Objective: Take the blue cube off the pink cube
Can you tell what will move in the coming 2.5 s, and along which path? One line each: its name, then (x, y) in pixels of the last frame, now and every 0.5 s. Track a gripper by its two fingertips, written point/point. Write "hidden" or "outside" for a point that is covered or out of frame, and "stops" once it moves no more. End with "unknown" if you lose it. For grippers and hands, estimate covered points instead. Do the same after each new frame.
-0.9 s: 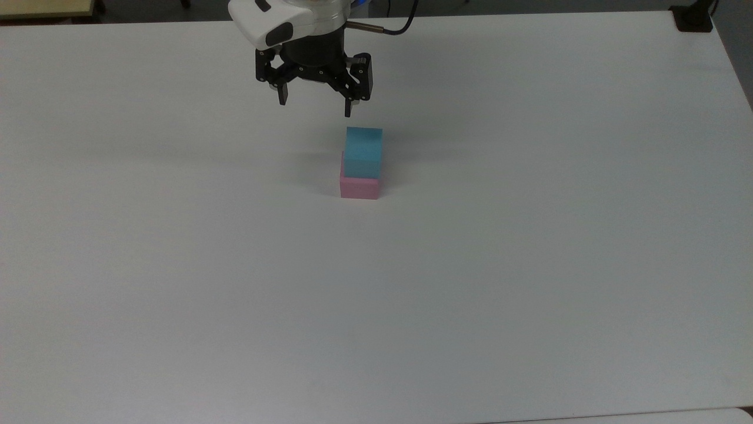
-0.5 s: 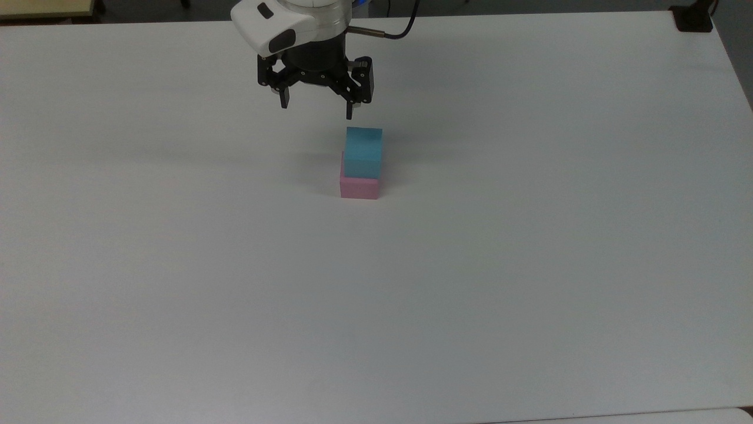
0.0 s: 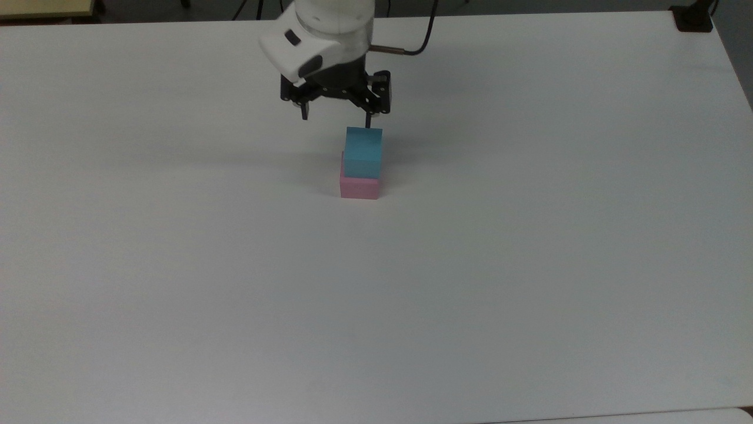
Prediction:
blue cube: (364, 153) (364, 153) (363, 155) (336, 180) (334, 240) (335, 261)
gripper: (308, 117)/(366, 124) (340, 141)/(392, 145) (349, 153)/(381, 155) (316, 166)/(349, 168) (319, 244)/(351, 245) (298, 232)/(356, 235)

